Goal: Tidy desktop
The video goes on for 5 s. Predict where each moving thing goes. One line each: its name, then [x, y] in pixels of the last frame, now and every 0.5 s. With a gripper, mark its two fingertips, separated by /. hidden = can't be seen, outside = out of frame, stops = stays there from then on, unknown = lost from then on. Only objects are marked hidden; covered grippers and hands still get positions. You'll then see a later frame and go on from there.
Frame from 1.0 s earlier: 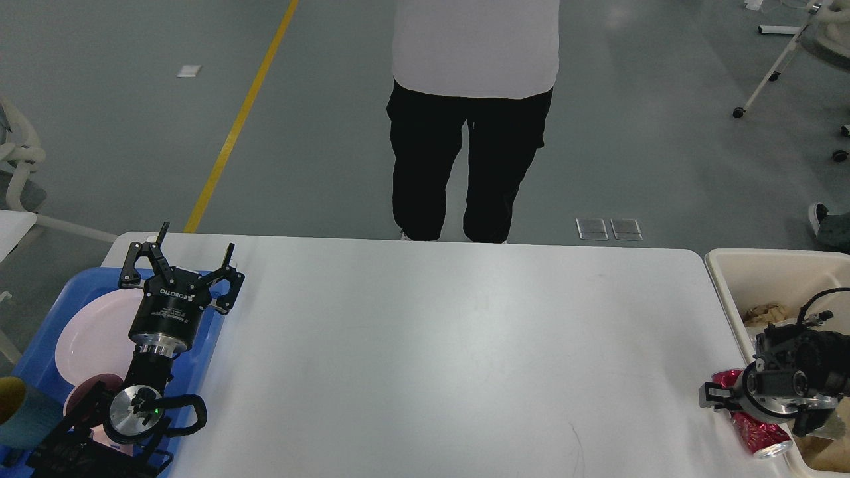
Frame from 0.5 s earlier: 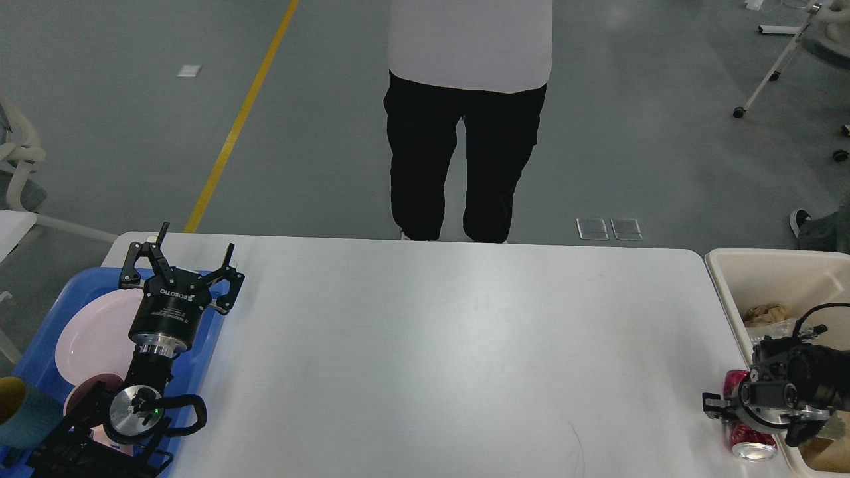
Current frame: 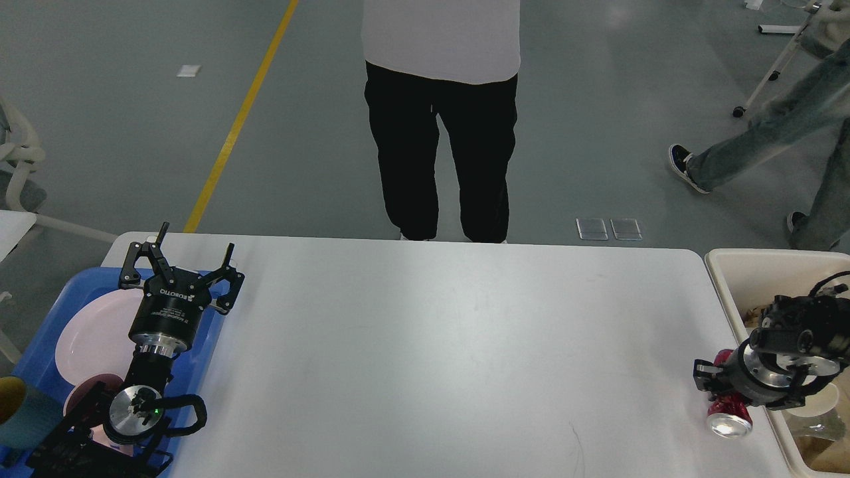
red soda can: [728, 393] [756, 314] [800, 295] hidden hidden hidden hidden hidden hidden hidden hidden
robot's right gripper: [719, 391]/[719, 391] [734, 312]/[734, 312] [770, 285]/[770, 285] outside outside outside [823, 370]/outside [841, 327]/outside [766, 199]/[748, 251] [709, 166]/[661, 203] [724, 192]/[674, 224]

